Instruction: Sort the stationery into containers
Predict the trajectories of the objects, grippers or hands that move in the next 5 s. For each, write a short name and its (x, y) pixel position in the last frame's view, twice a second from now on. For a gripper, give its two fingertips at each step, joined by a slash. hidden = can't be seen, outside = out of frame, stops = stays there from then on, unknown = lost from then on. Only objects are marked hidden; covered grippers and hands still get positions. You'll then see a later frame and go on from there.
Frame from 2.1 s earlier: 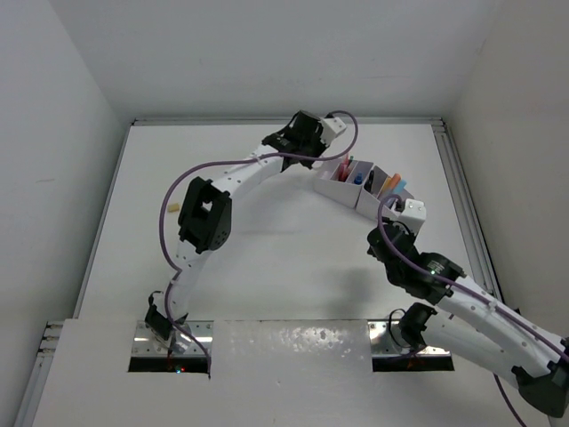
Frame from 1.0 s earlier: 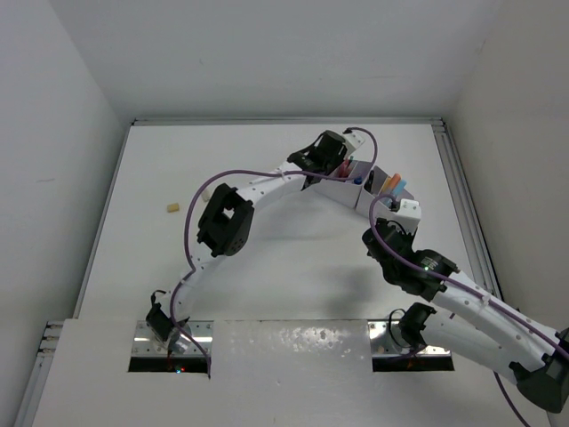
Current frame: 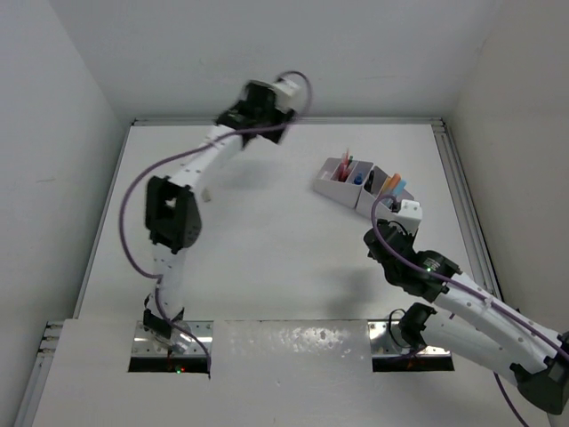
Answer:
yellow eraser: hidden (173, 208) (173, 208) (174, 208) (174, 208) hidden hidden (183, 201) (209, 182) (291, 183) (298, 187)
robot's left gripper: (265, 121)/(278, 130) (172, 180)/(189, 190) (158, 189)/(168, 204) (163, 196)/(169, 210) (173, 202)/(177, 211) (166, 203)/(171, 214) (166, 208)/(168, 212) (175, 199)/(176, 201) (206, 185)/(207, 187) (287, 185)/(287, 187) (296, 186)/(296, 188)
robot's right gripper: (377, 238)/(391, 241) (361, 237)/(375, 237) (359, 237)/(374, 237) (359, 237)/(373, 237) (359, 236)/(373, 236) (361, 234)/(375, 234) (361, 234)/(375, 234) (355, 228)/(369, 229) (339, 216)/(355, 217) (302, 167)/(315, 171) (296, 176)/(304, 179)

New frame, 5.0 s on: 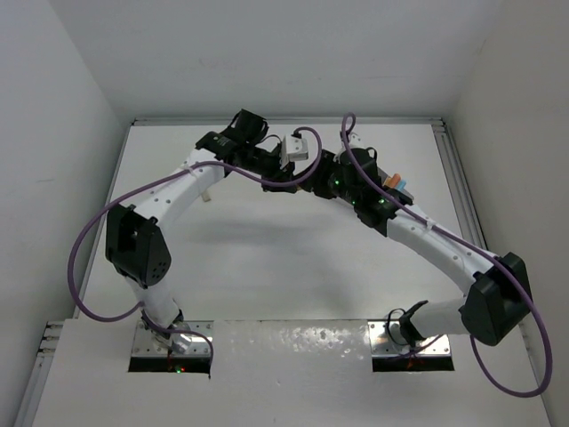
yellow eraser: (298, 187) (310, 188) (361, 181) hidden (397, 212) (397, 212) (397, 212) (397, 212) hidden hidden hidden
off-white eraser: (204, 194) (204, 194) (204, 194) (204, 194) (204, 194) (205, 194) (211, 190) (223, 189) (279, 173) (296, 185) (296, 185)
robot's left gripper: (296, 186)/(296, 189) (294, 173)/(297, 197) (227, 146)/(248, 163) (186, 167)/(211, 174) (189, 180)/(211, 186) (198, 192)/(209, 195) (205, 194)/(208, 195) (218, 189)/(220, 191) (272, 176)/(273, 179) (286, 185)/(287, 189) (286, 184)/(287, 187)
robot's right gripper: (296, 177)/(304, 179) (306, 180)/(307, 180) (406, 191)/(406, 191) (406, 200)/(407, 200) (401, 204)/(406, 206) (396, 188)/(413, 195) (396, 181)/(414, 187) (373, 188)/(391, 192) (302, 175)/(316, 177) (291, 172)/(303, 175) (296, 180)/(300, 181)

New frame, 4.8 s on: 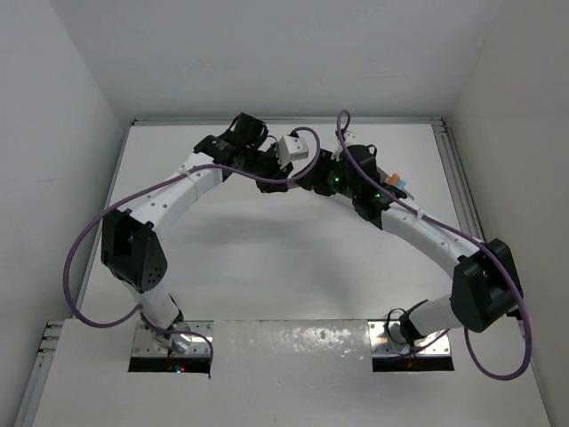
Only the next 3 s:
off-white eraser: (295, 184) (299, 186) hidden hidden (399, 211) stops
robot's left gripper: (286, 185)/(287, 188) (281, 171)/(290, 197) (232, 154)/(253, 173) (197, 151)/(222, 167) (187, 150)/(214, 164) (154, 159)/(184, 165) (150, 183)/(181, 189)
robot's right gripper: (294, 177)/(302, 179) (303, 180)/(304, 180) (398, 186)/(399, 186) (408, 201)/(408, 201) (400, 191)/(430, 203) (432, 253)/(453, 281) (442, 260)/(458, 291)

